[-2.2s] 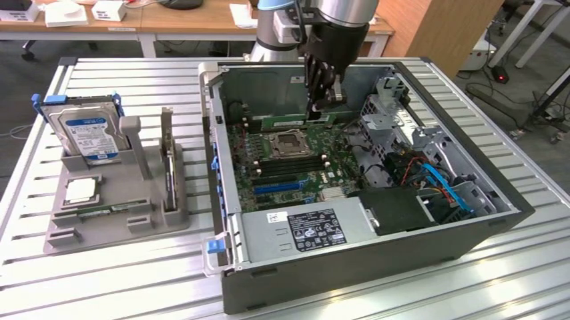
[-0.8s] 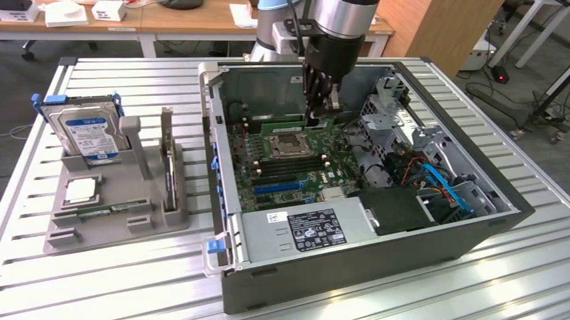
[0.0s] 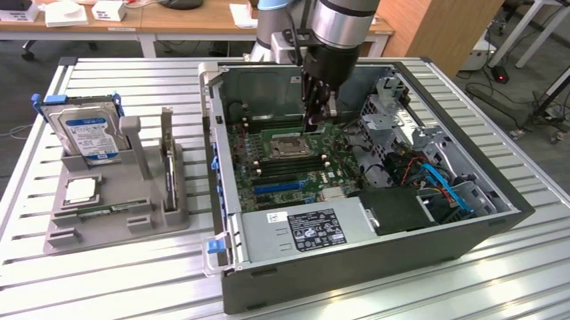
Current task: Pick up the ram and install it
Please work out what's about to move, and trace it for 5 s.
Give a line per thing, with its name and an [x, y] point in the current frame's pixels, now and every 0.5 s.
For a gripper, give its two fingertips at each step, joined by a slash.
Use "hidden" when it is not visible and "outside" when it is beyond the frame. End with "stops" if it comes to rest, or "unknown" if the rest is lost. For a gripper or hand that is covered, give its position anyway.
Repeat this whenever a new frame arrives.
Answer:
green RAM stick: [297, 132] [296, 134] [296, 136] [296, 137] [295, 140] [294, 142] [293, 144] [293, 145] [292, 146] [294, 147] [297, 147]
gripper: [308, 129]/[308, 129] [308, 131]/[308, 131] [307, 133]/[307, 133] [307, 134]/[307, 135] [306, 137]/[306, 137] [306, 139]/[306, 139] [305, 141]/[305, 141] stops

